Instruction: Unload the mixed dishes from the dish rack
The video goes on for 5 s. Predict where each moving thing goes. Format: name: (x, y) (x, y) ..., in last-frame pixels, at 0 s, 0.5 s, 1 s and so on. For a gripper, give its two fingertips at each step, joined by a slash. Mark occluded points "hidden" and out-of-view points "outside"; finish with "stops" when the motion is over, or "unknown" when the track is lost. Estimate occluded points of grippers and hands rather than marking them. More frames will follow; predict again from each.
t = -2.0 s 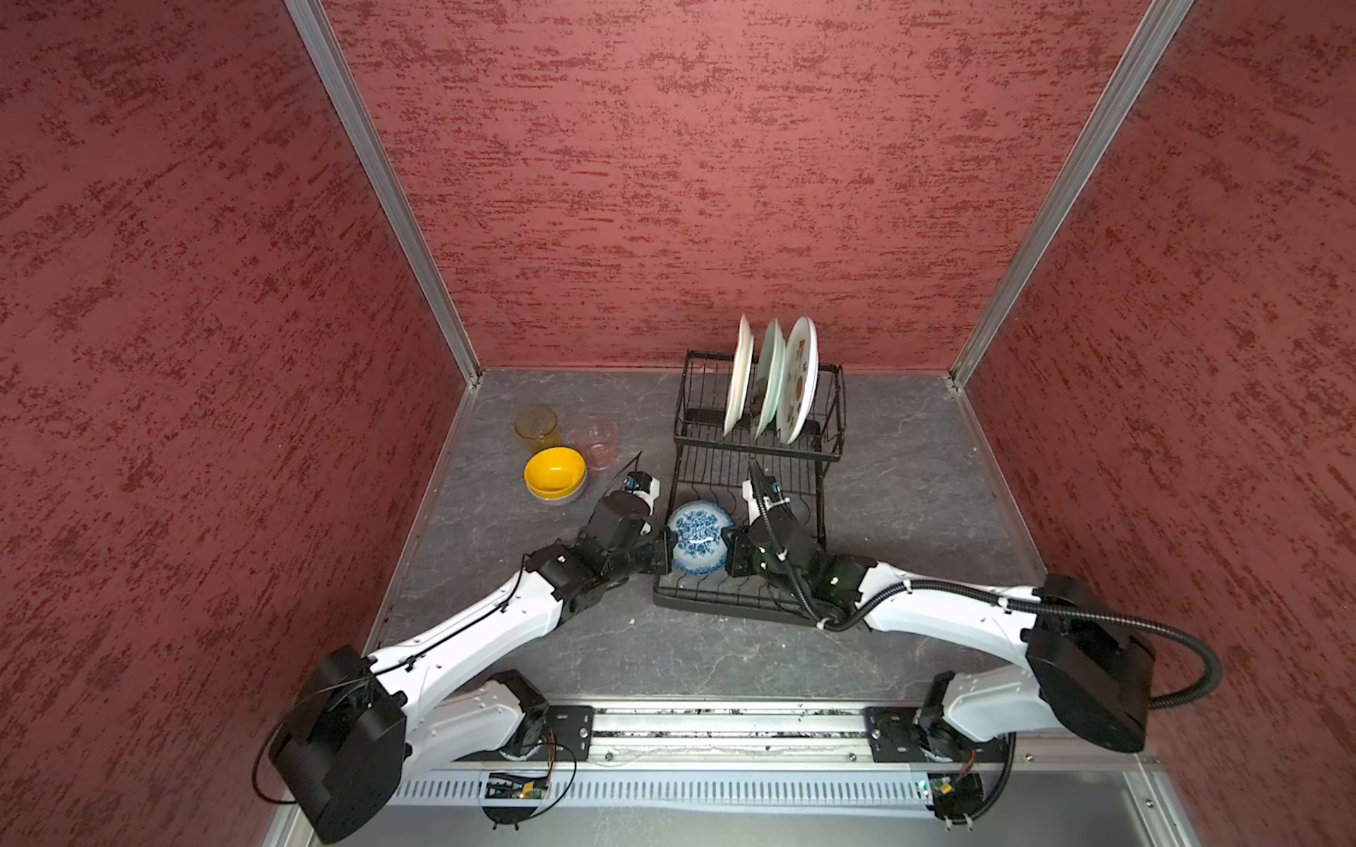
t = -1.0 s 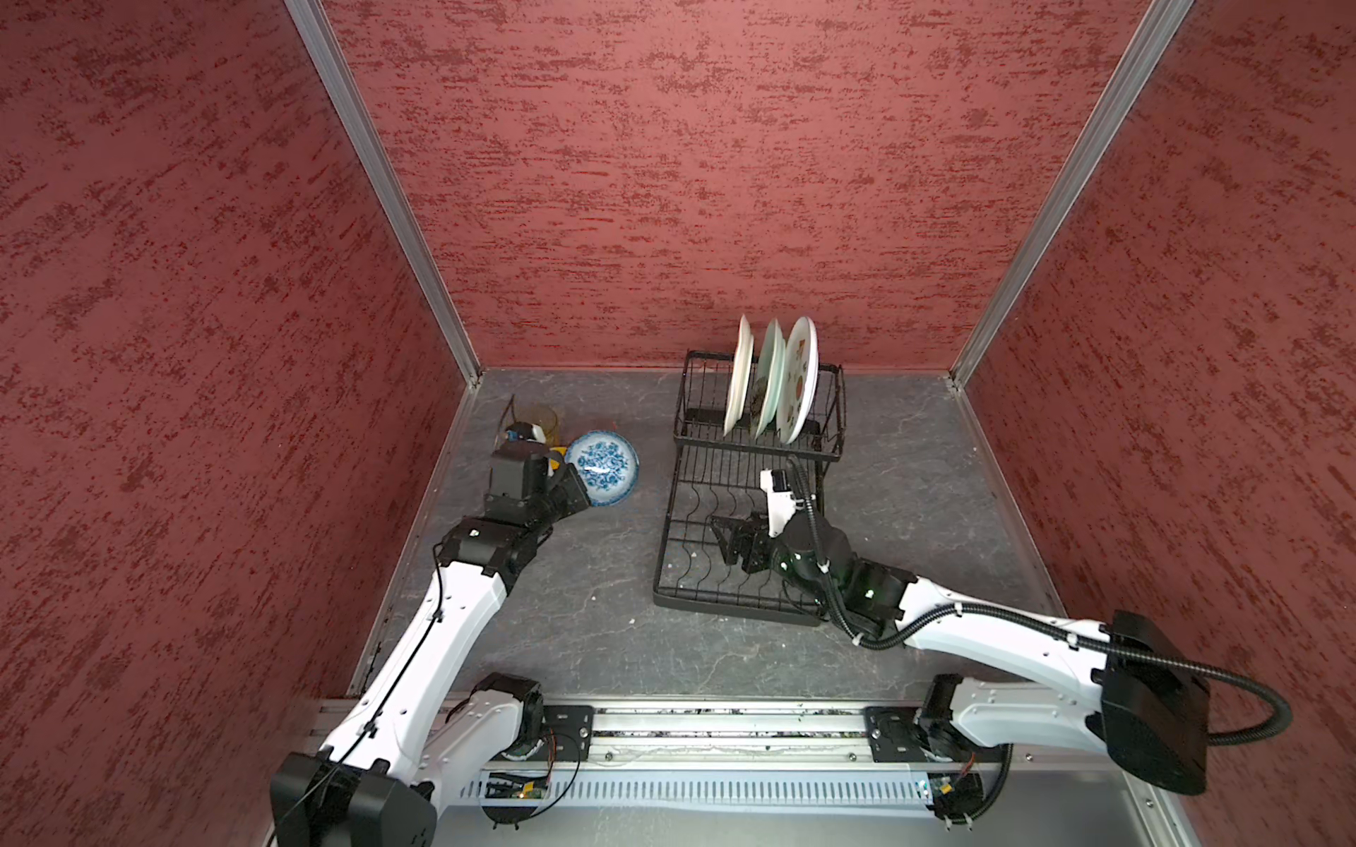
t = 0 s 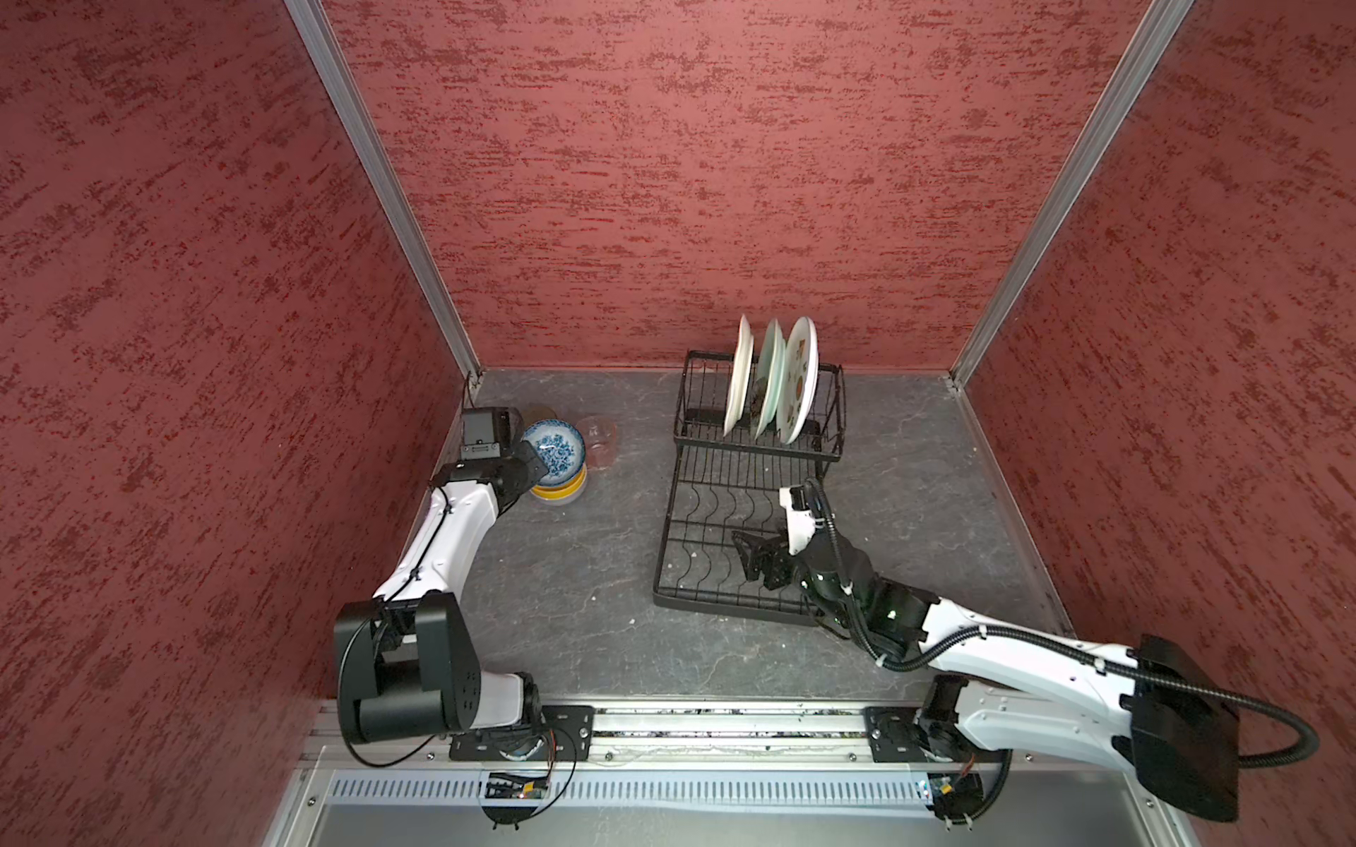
robot's left gripper: (527, 472)/(529, 470) (525, 476)/(528, 473) (528, 474)/(531, 472) (518, 477)/(548, 457) (525, 459)/(573, 435) (586, 431)/(637, 421) (682, 415)/(719, 420) (707, 407)/(737, 414) (721, 392)/(749, 398) (730, 386)/(749, 390) (728, 381)/(740, 383)
robot's right gripper: (734, 534)/(774, 524) (741, 533)/(782, 524) (746, 534)/(788, 527) (747, 535)/(789, 528) (747, 535)/(789, 529) (761, 536)/(808, 538) (760, 535)/(803, 540) (758, 539)/(800, 542) (769, 543)/(809, 547) (778, 543)/(820, 549) (781, 541)/(822, 547)

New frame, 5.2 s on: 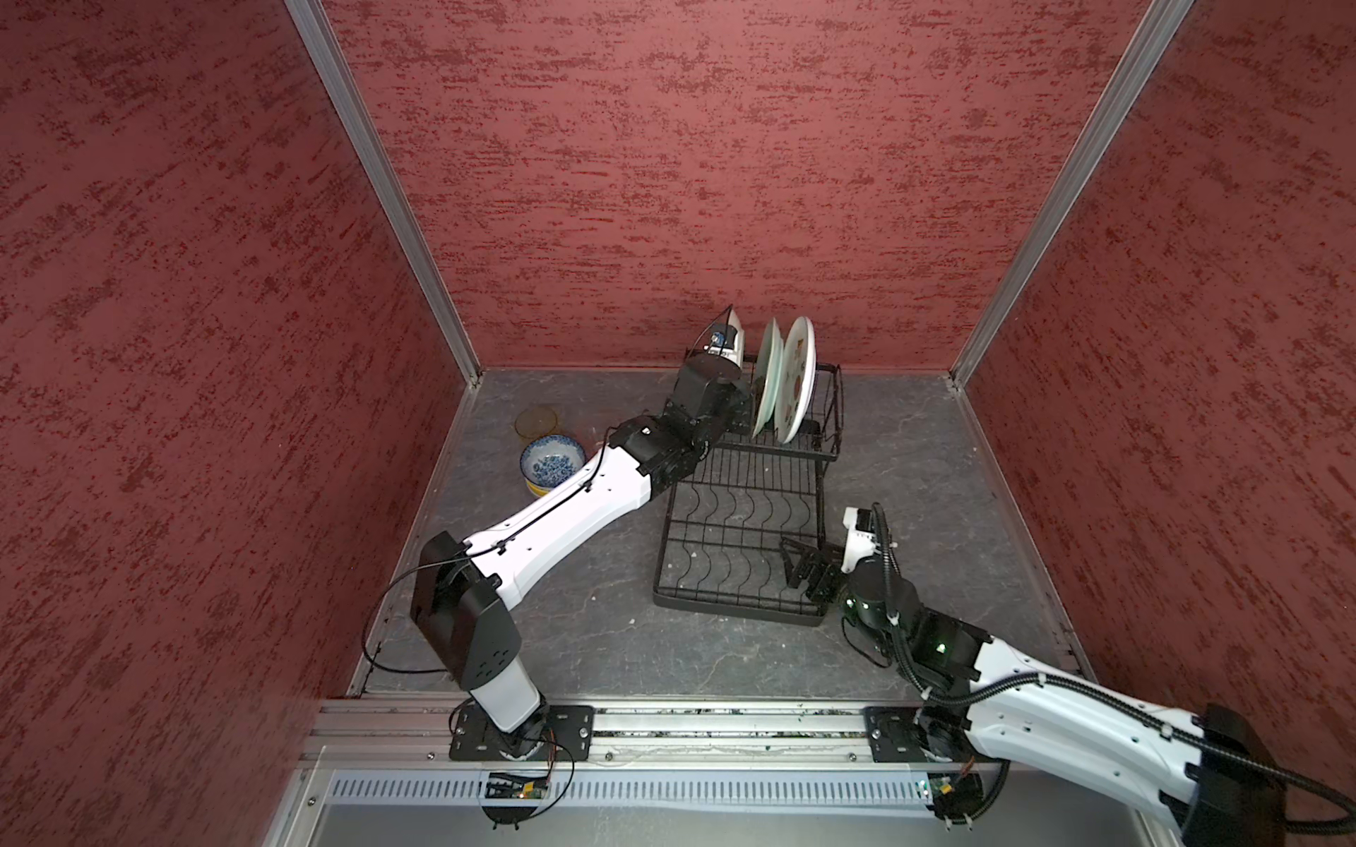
cream floral plate: (733, 371) (733, 368) (720, 361) (713, 356) (709, 353) (691, 330) (676, 345) (668, 382) (665, 429) (683, 485) (695, 516)
pale green flower plate: (767, 377) (767, 377) (748, 366) (737, 360) stops
large white patterned plate: (794, 379) (794, 379) (777, 366) (766, 360) stops
black wire dish rack: (748, 487) (748, 487) (737, 477) (730, 471) stops
robot's left gripper: (729, 381)/(740, 383) (732, 378)/(742, 380) (718, 370)/(728, 372) (710, 366)/(718, 367) (710, 363)/(717, 364) (696, 347)/(704, 349) (687, 361)/(695, 363) (684, 419)/(693, 423) (658, 470)/(666, 474) (676, 524)/(683, 529) (693, 546)/(699, 551)
robot's right gripper: (783, 541)/(824, 548) (785, 543)/(827, 549) (790, 543)/(831, 550) (792, 544)/(833, 551) (793, 545)/(835, 552) (792, 546)/(835, 552) (792, 541)/(835, 548) (778, 526)/(823, 530) (767, 533)/(811, 534) (760, 532)/(796, 537) (769, 518)/(798, 529)

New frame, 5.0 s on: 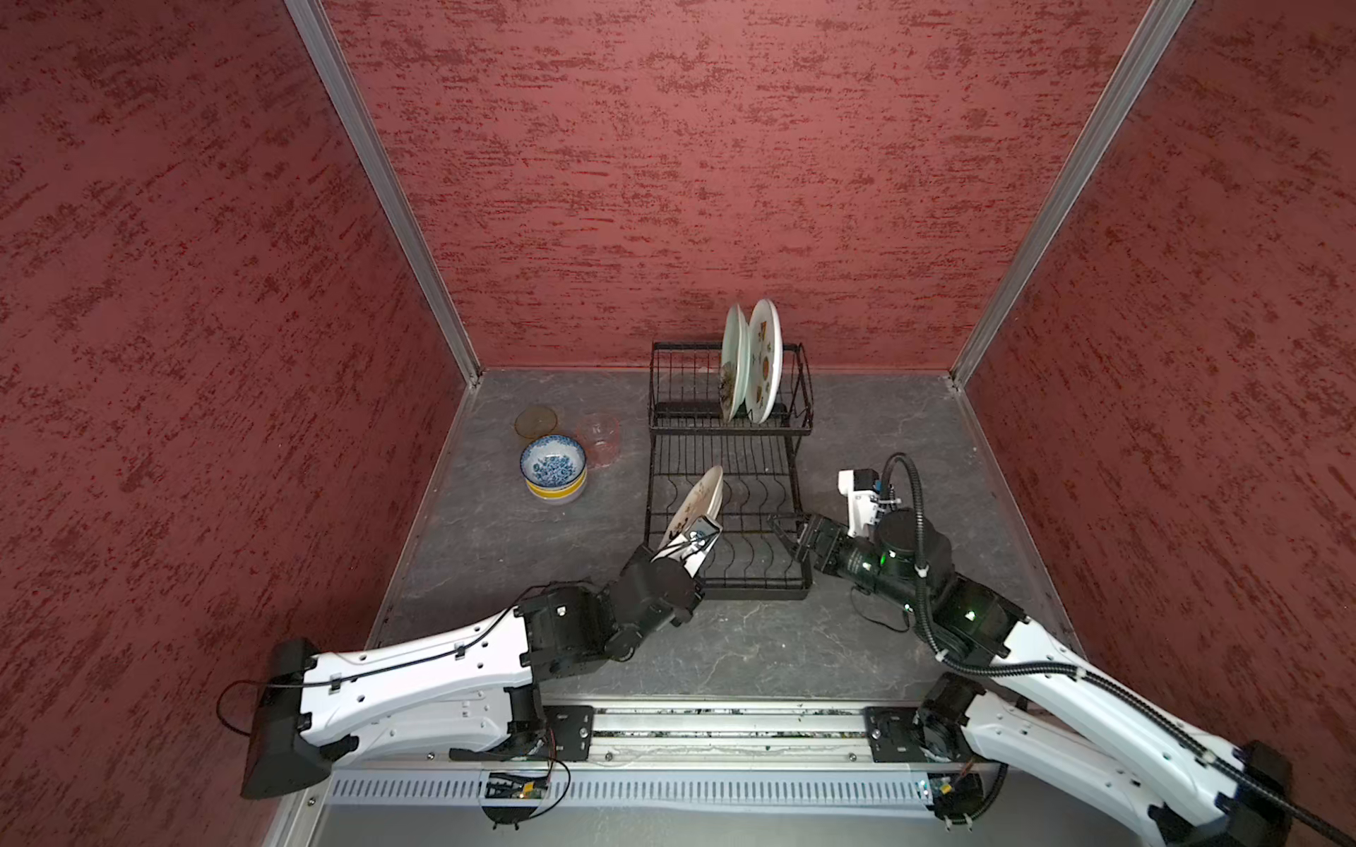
cream floral plate: (693, 515) (718, 529) (735, 526) (752, 523) (765, 521) (765, 521) (767, 519) (789, 511) (827, 536) (857, 540) (879, 517)
robot's left gripper: (691, 546)/(697, 552) (720, 560)/(725, 566) (749, 560)/(753, 567) (766, 554)/(770, 561) (766, 551)/(769, 557) (767, 544)/(775, 560) (753, 518)/(788, 566) (744, 515)/(785, 564) (712, 501)/(762, 543) (703, 503)/(754, 542) (696, 501)/(749, 537)
robot's right gripper: (769, 518)/(798, 529) (772, 509)/(797, 525) (770, 509)/(795, 527) (775, 512)/(792, 526) (782, 517)/(789, 525) (785, 517)/(790, 524) (787, 525)/(791, 529) (809, 517)/(812, 522) (851, 548)/(856, 553) (875, 550)/(878, 556) (895, 528)/(898, 534)

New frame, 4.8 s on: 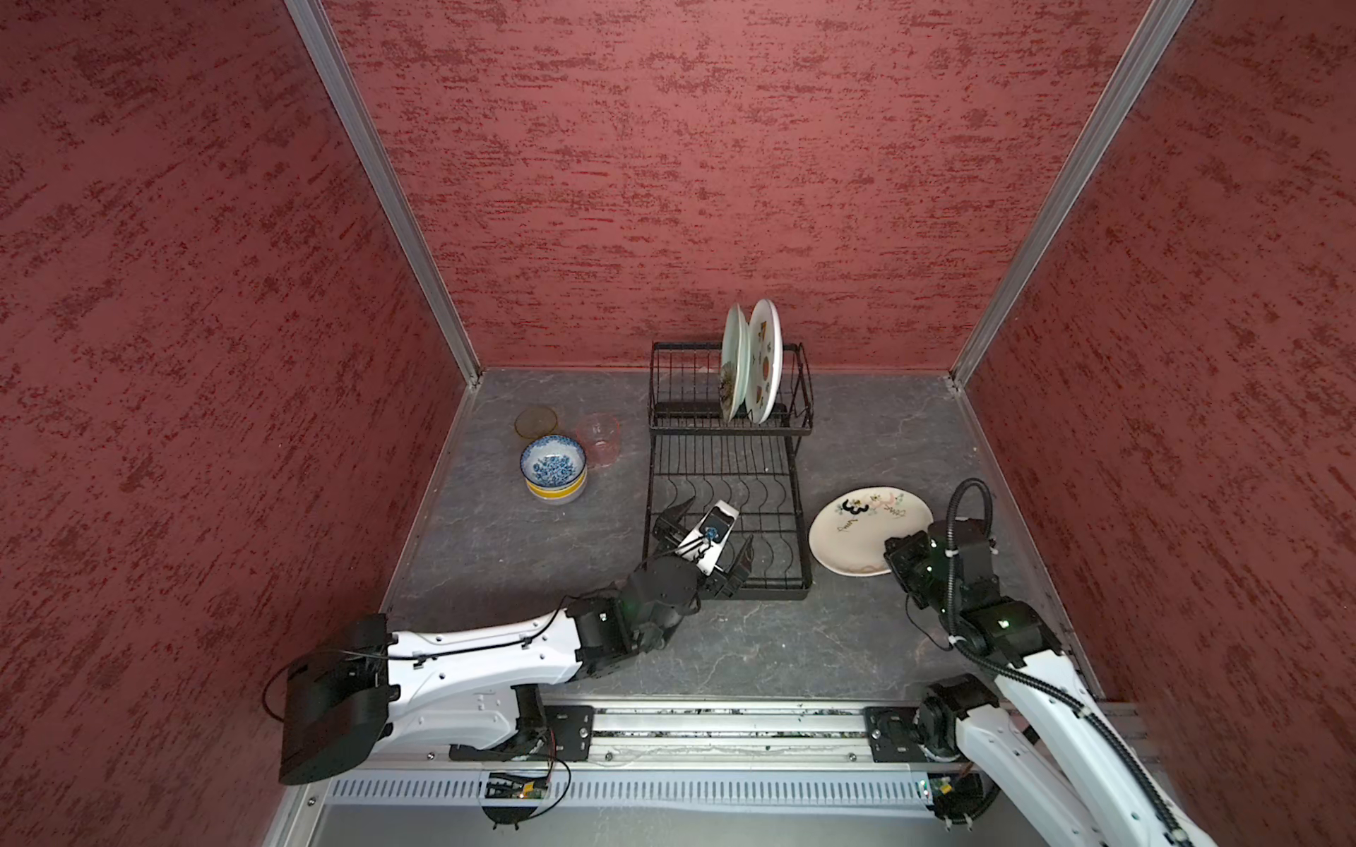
robot's left gripper: (696, 500)/(749, 537) (694, 501)/(747, 537) (692, 500)/(744, 535) (690, 501)/(742, 536) (689, 502)/(741, 536) (688, 502)/(740, 536) (695, 503)/(747, 538) (732, 498)/(786, 538) (716, 458)/(777, 485) (689, 407)/(749, 421) (707, 385)/(759, 397)
robot's right gripper: (889, 540)/(893, 547) (889, 522)/(892, 528) (884, 519)/(888, 526) (884, 520)/(888, 528) (879, 528)/(888, 545) (869, 517)/(892, 555) (867, 512)/(893, 551) (855, 504)/(880, 535) (850, 509)/(873, 533) (848, 516)/(872, 536) (848, 523)/(872, 542)

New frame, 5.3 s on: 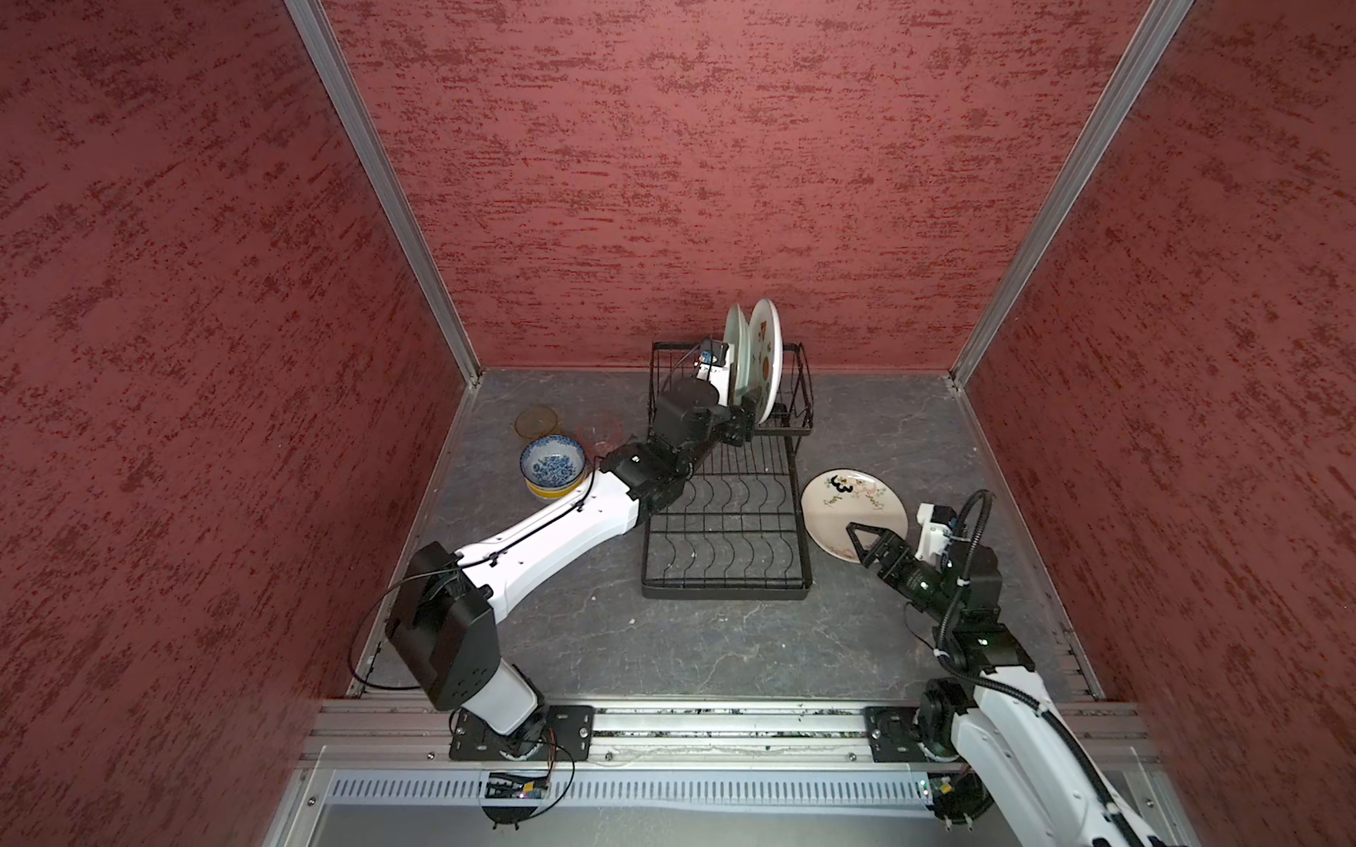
pale green flower plate: (733, 360) (733, 360) (731, 359) (729, 358) (731, 354) (729, 341) (722, 323) (722, 327) (719, 332) (715, 373) (718, 418)
robot's left gripper: (717, 382)/(757, 392) (726, 374)/(749, 379) (724, 370)/(738, 373) (730, 373)/(738, 375) (731, 369)/(740, 371) (728, 356)/(737, 359) (720, 345)/(730, 349) (722, 356)/(732, 359) (721, 376)/(732, 381) (704, 414)/(715, 420) (707, 456)/(717, 462)
robot's right gripper: (849, 526)/(874, 545) (850, 529)/(875, 549) (848, 531)/(873, 552) (848, 530)/(873, 552) (847, 531)/(872, 553) (847, 531)/(872, 554) (846, 530)/(872, 553) (846, 526)/(870, 549) (845, 521)/(865, 545) (845, 517)/(861, 541) (851, 493)/(865, 516)

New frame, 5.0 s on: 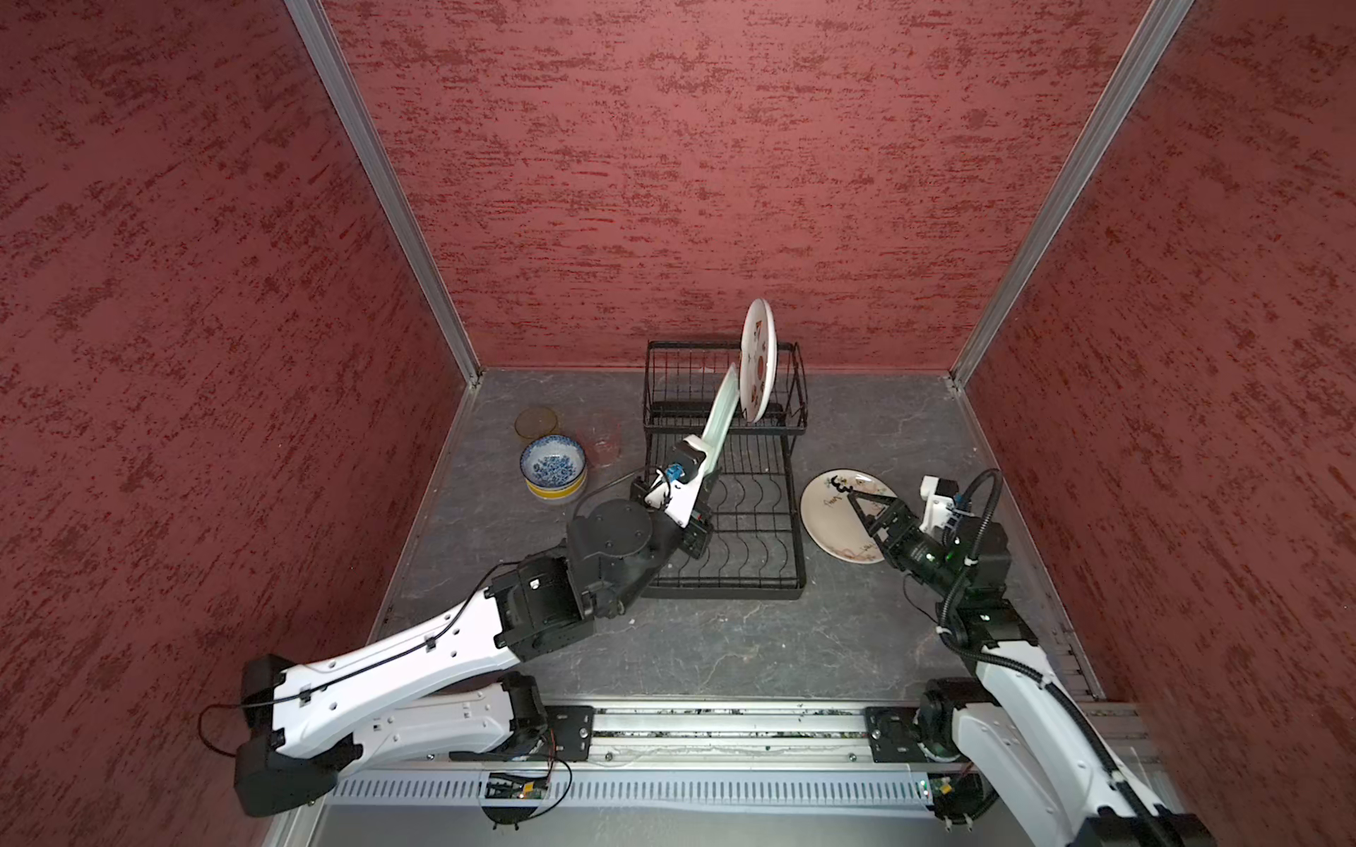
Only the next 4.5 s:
pale green flower plate: (718, 421) (739, 466) (737, 500) (750, 504) (761, 518) (780, 521) (791, 517) stops
robot's left gripper: (709, 462)/(719, 468) (727, 505)/(736, 512) (729, 533)/(736, 539) (746, 534)/(753, 541) (762, 547)/(766, 554) (782, 546)/(785, 553) (789, 542)/(792, 550) (787, 546)/(789, 553) (787, 529)/(799, 555) (782, 512)/(811, 558)
robot's right gripper: (851, 493)/(865, 517) (848, 494)/(862, 519) (848, 490)/(863, 516) (829, 487)/(846, 511) (817, 492)/(836, 515) (812, 499)/(830, 520) (809, 509)/(818, 519) stops

